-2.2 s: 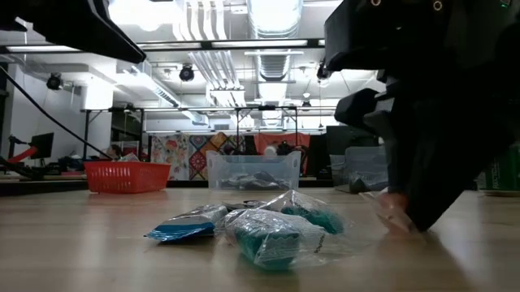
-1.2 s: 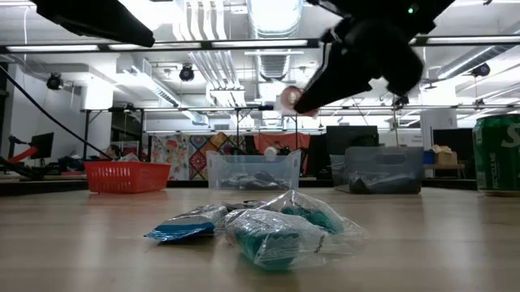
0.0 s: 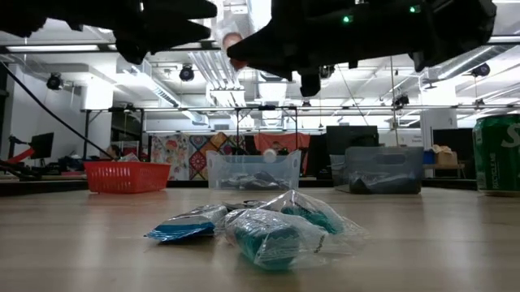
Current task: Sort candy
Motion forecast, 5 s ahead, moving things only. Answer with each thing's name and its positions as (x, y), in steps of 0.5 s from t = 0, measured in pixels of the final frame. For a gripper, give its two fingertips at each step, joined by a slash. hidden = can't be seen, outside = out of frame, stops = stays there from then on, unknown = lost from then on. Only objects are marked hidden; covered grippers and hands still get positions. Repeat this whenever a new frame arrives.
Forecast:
orange candy in clear wrapper: (231, 45) (219, 47) (197, 58) (152, 122) hidden hidden hidden hidden hidden hidden hidden
blue and white candy packet: (188, 223) (188, 223) (188, 223) (188, 223) (188, 223) (188, 223) (188, 223) (188, 223) (186, 224) (187, 197) (188, 169)
teal candy in clear wrapper: (309, 217) (309, 217) (309, 217) (309, 217) (309, 217) (309, 217) (309, 217) (309, 217) (311, 217) (316, 218) (321, 219)
robot's left gripper: (208, 29)/(213, 10) (226, 31)/(232, 22) (210, 33)/(210, 33) (148, 121)/(148, 121) (150, 123)/(157, 124) (190, 69)/(192, 62) (198, 106)/(175, 106) (212, 175)/(177, 187) (219, 218)/(167, 234) (194, 237)/(180, 241) (172, 193)/(171, 193)
robot's right gripper: (233, 56)/(234, 56) (222, 59)/(223, 59) (225, 55)/(235, 65) (244, 72)/(260, 86) (248, 66)/(260, 85) (363, 115)/(379, 148) (407, 132)/(399, 153) (412, 130)/(401, 151) (409, 126)/(398, 148) (408, 124)/(396, 147) (375, 110)/(369, 133)

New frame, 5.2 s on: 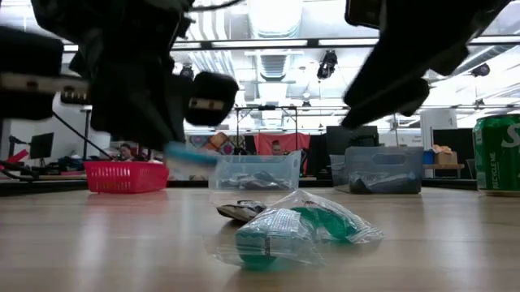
blue and white candy packet: (188, 158) (253, 77) (215, 166) (147, 220) (147, 220) (166, 217) (204, 211) (218, 208) (222, 208) (230, 185) (235, 129)
dark brown candy packet: (243, 211) (243, 211) (245, 211) (249, 210) (249, 210) (249, 210) (256, 209) (266, 208) (267, 208) (272, 207) (283, 207)
robot's left gripper: (177, 153)/(177, 153) (237, 75)/(237, 75) (259, 69)/(259, 69) (177, 150)/(177, 150) (92, 198)/(92, 198) (66, 157)/(66, 157) (59, 112)/(59, 112) (100, 108)/(100, 108) (110, 108)/(110, 108) (111, 106)/(111, 106) (114, 98)/(114, 98)
robot's right gripper: (353, 103)/(350, 124) (274, 88)/(274, 96) (262, 81)/(265, 87) (256, 129)/(259, 132) (203, 113)/(219, 128) (160, 191)/(191, 189) (216, 192)/(226, 173) (208, 166)/(233, 160) (195, 183)/(230, 185) (203, 212)/(228, 209) (208, 185)/(210, 185)

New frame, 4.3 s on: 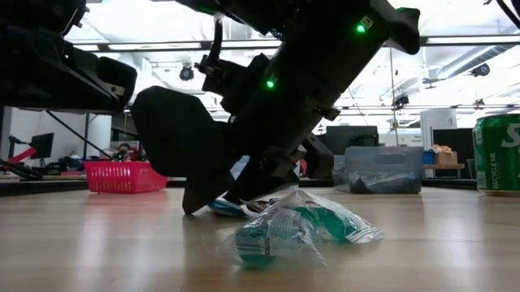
blue and white candy packet: (227, 208) (233, 152) (238, 96) hidden hidden hidden hidden (370, 180) stops
dark brown candy packet: (268, 208) (278, 207) (289, 206) (291, 206) (291, 206) (291, 206) (291, 206) (291, 206) (291, 206) hidden hidden
robot's left gripper: (111, 105)/(111, 105) (113, 101)/(113, 101) (121, 83)/(121, 83) (128, 71)/(128, 71) (141, 75)/(141, 75) (145, 56)/(145, 56) (163, 40)/(155, 34) (199, 56)/(181, 47) (269, 108)/(262, 108) (296, 179)/(296, 191) (285, 206)/(285, 214)
robot's right gripper: (198, 211)/(232, 208) (215, 212)/(216, 212) (222, 101)/(223, 101) (246, 125)/(247, 125) (268, 118)/(268, 118) (361, 121)/(365, 119) (346, 92)/(355, 93) (352, 74)/(361, 78) (370, 76)/(379, 82) (367, 82)/(377, 88) (364, 80)/(375, 87)

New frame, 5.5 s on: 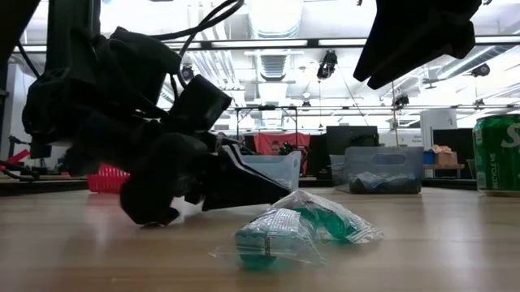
dark brown candy packet: hidden hidden (268, 206) (271, 206) (279, 205) (279, 205) (267, 204) (267, 204) (275, 203) hidden hidden
robot's left gripper: (281, 208)/(281, 208) (246, 159)/(246, 159) (259, 159)/(257, 158) (256, 195)/(251, 201) (259, 213)/(256, 219) (260, 209)/(260, 209) (224, 200)/(224, 200) (272, 181)/(266, 192) (280, 205)/(264, 219) (270, 213)/(266, 217) (271, 194)/(271, 194)
robot's right gripper: (360, 77)/(372, 85) (356, 74)/(367, 82) (353, 80)/(365, 88) (353, 84)/(365, 93) (353, 85)/(364, 94) (355, 92)/(367, 100) (359, 104)/(370, 111) stops

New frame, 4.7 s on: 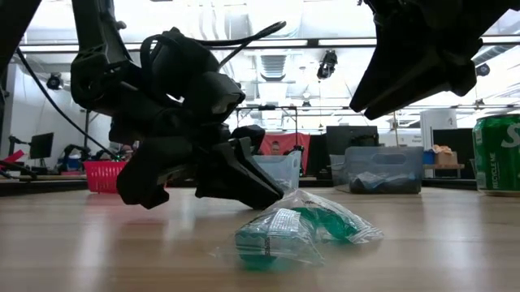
dark brown candy packet: hidden hidden hidden (277, 200) (276, 200) (266, 158) (249, 150) (230, 182) stops
robot's left gripper: (269, 214)/(269, 214) (271, 156)/(271, 156) (257, 159)/(255, 159) (271, 208)/(265, 217) (262, 218)/(261, 219) (269, 147)/(269, 146) (241, 134)/(242, 134) (243, 139)/(246, 140) (256, 118)/(258, 118) (257, 96)/(257, 94) (257, 95)/(258, 93)
robot's right gripper: (357, 107)/(368, 114) (356, 106)/(367, 114) (355, 106)/(366, 113) (349, 102)/(360, 110) (349, 101)/(359, 110) (349, 101)/(359, 109) (347, 100)/(357, 108) (364, 109)/(373, 120) outside outside outside

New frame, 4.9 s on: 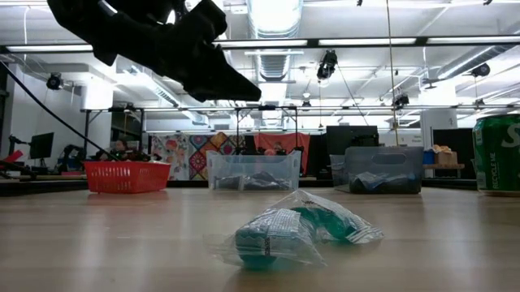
lime green wrapped candy: hidden hidden hidden (352, 71) hidden hidden hidden (177, 45) (142, 138) hidden hidden
robot's left gripper: (257, 96)/(258, 94) (256, 89)/(256, 87) (236, 18)/(234, 11) outside outside outside outside (182, 73)/(183, 73) (152, 133)/(152, 133) (125, 151)/(128, 152) (140, 135)/(147, 136)
robot's right gripper: outside outside outside outside outside outside outside outside/(240, 12) (237, 20)/(251, 36) (240, 27)/(253, 42) (283, 63)/(283, 85)

